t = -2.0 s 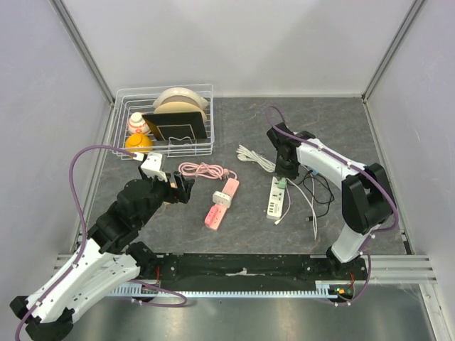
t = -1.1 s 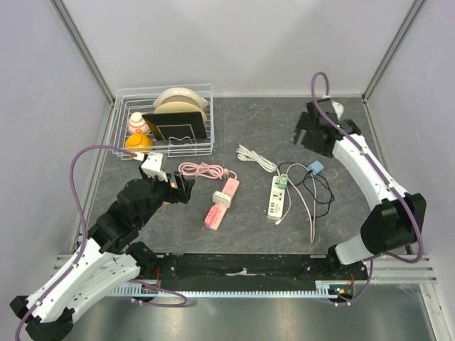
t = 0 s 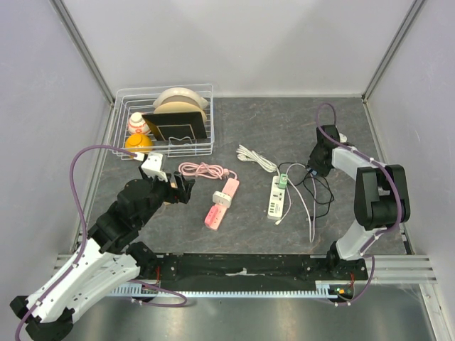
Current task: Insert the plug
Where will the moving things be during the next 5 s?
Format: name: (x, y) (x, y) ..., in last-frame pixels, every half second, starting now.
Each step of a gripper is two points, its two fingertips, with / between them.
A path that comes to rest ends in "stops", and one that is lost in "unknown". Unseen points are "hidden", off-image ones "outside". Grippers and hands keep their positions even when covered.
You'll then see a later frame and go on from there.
blue charger plug: (315, 169) (292, 164) (269, 159) (257, 166) (253, 175) (253, 175) (251, 167) (248, 158) (250, 153) (253, 150) (256, 153)
black charging cable: (313, 188) (312, 187) (310, 187) (309, 189) (309, 190) (309, 190) (307, 188) (304, 185) (304, 183) (303, 181) (302, 174)
robot's left gripper: (172, 174)/(193, 179) (181, 175)/(201, 181) (221, 156)/(236, 156) (248, 161)/(259, 159) (249, 165)/(259, 163) (248, 172)/(258, 170) (249, 173)/(253, 172) (245, 160)/(247, 158) (251, 150)/(252, 148) (254, 151)/(255, 149) (257, 154)/(258, 152)
robot's right gripper: (309, 168)/(318, 173) (304, 149)/(314, 151) (269, 153)/(277, 145) (253, 179)/(257, 168) (254, 183)/(258, 172) (253, 181)/(257, 170) (249, 183)/(258, 166) (255, 166)/(268, 159) (258, 163)/(260, 165) (256, 160)/(256, 163) (259, 157)/(259, 159)

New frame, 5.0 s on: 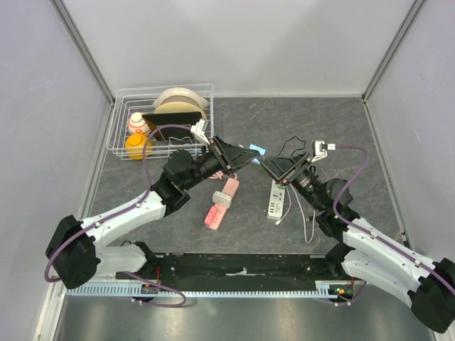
blue charger plug: (256, 153) (257, 152) (256, 163) (258, 180) hidden hidden hidden hidden hidden hidden hidden
robot's left gripper: (257, 154)/(258, 152) (258, 152)/(258, 150) (238, 152)/(248, 150) (192, 153)/(213, 155) (172, 159)/(196, 163) (171, 163)/(195, 167) stops
robot's right gripper: (258, 157)/(258, 159) (259, 156)/(259, 156) (259, 161)/(261, 161) (259, 184)/(265, 184) (273, 196)/(281, 195) (277, 193)/(285, 193) (279, 194)/(286, 194) (280, 194)/(288, 194) (279, 192)/(287, 193) (280, 194)/(287, 195) (265, 192)/(289, 192)

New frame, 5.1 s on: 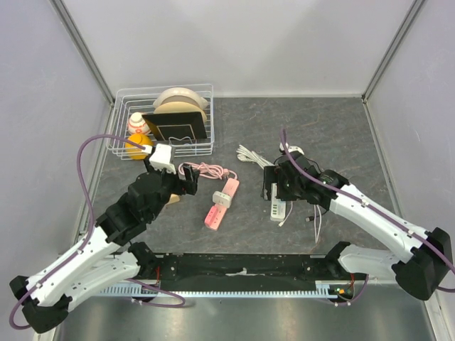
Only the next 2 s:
robot's left gripper: (175, 165)/(198, 170) (191, 180)/(213, 184) (199, 184)/(221, 187) (163, 167)/(186, 161) (120, 156)/(146, 147)
robot's right gripper: (262, 194)/(286, 194) (257, 192)/(279, 185) (265, 178)/(287, 173) (310, 150)/(334, 156) (340, 135)/(367, 145)

